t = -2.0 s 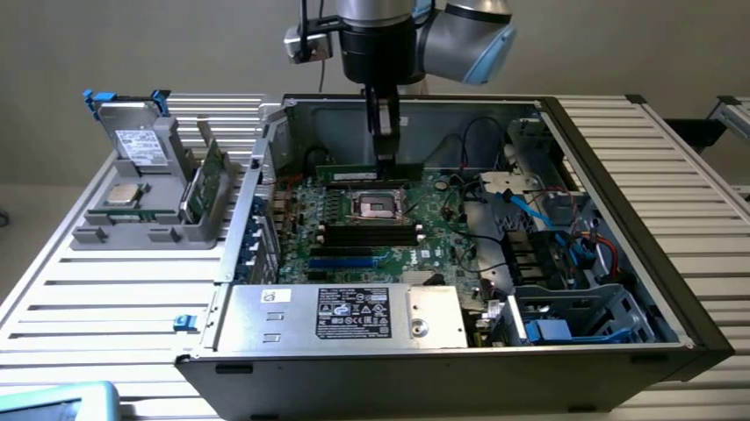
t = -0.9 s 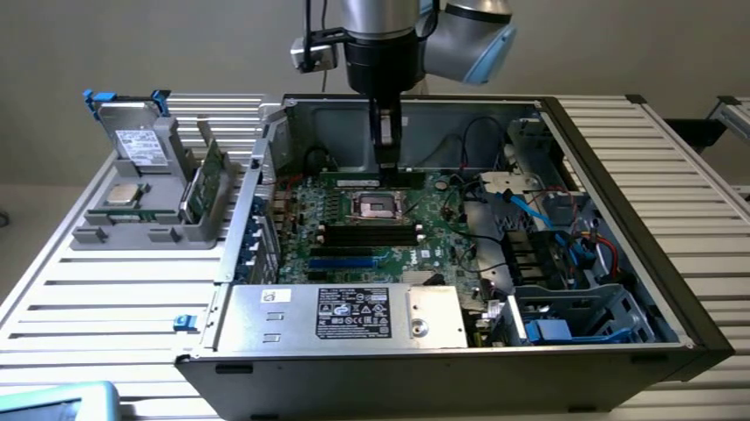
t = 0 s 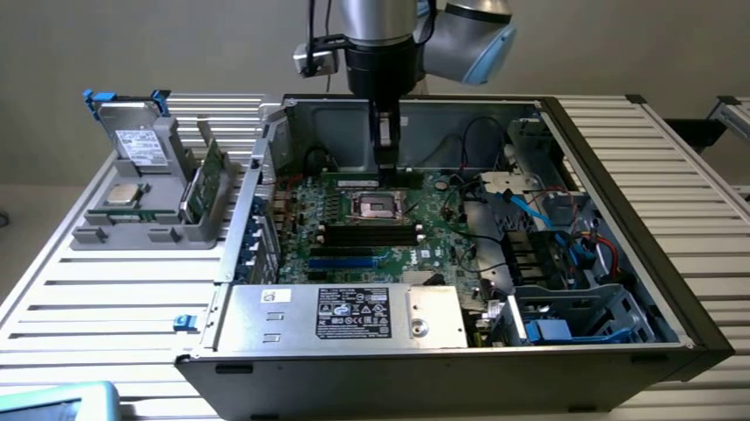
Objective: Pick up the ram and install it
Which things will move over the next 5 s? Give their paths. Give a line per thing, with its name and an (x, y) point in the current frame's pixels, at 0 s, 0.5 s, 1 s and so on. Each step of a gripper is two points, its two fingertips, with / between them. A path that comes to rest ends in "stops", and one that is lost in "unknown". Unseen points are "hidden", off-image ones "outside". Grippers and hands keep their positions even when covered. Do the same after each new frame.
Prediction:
green RAM stick: (374, 181) (374, 185) (374, 186) (374, 186) (374, 187) (374, 189) (374, 191) (375, 193) stops
gripper: (387, 174)/(387, 175) (387, 178)/(387, 180) (387, 180)/(387, 181) (387, 180)/(387, 181) (386, 180)/(386, 182) (386, 184)/(386, 185) (387, 185)/(387, 186) (388, 186)/(388, 188) stops

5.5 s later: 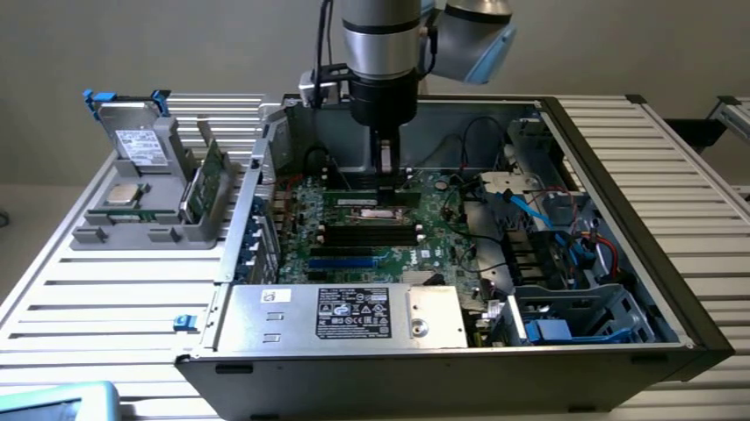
green RAM stick: (373, 200) (373, 204) (373, 209) (373, 213) (372, 217) (371, 220) (371, 222) stops
gripper: (385, 193)/(386, 195) (385, 198)/(385, 200) (385, 203)/(385, 204) (385, 206)/(385, 208) (385, 210)/(385, 212) (385, 214)/(385, 215) (385, 217)/(385, 218) stops

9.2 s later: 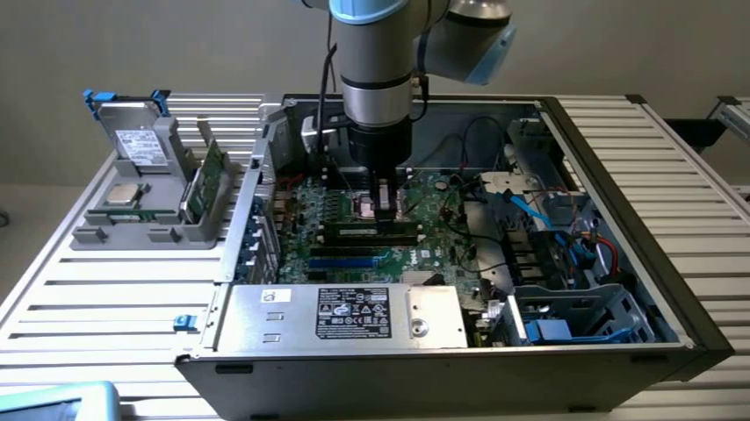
gripper: (385, 224)/(385, 225) (385, 224)/(385, 225) (385, 225)/(385, 226) (384, 225)/(384, 227) (384, 226)/(384, 227) (384, 226)/(384, 228) (384, 226)/(384, 228) (387, 222)/(388, 227) (392, 216)/(393, 221) (399, 212)/(400, 217) (399, 211)/(400, 217)

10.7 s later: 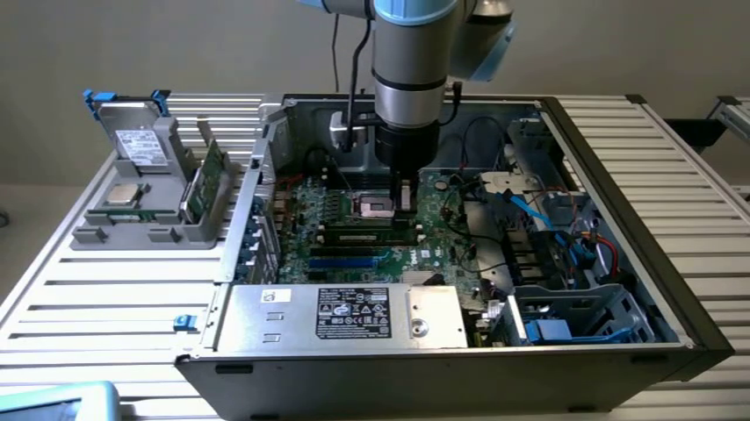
gripper: (400, 224)/(400, 224) (400, 225)/(400, 225) (399, 225)/(399, 226) (399, 226)/(399, 226) (399, 226)/(399, 226) (393, 223)/(393, 224) (377, 223)/(377, 223) (366, 223)/(366, 224) stops

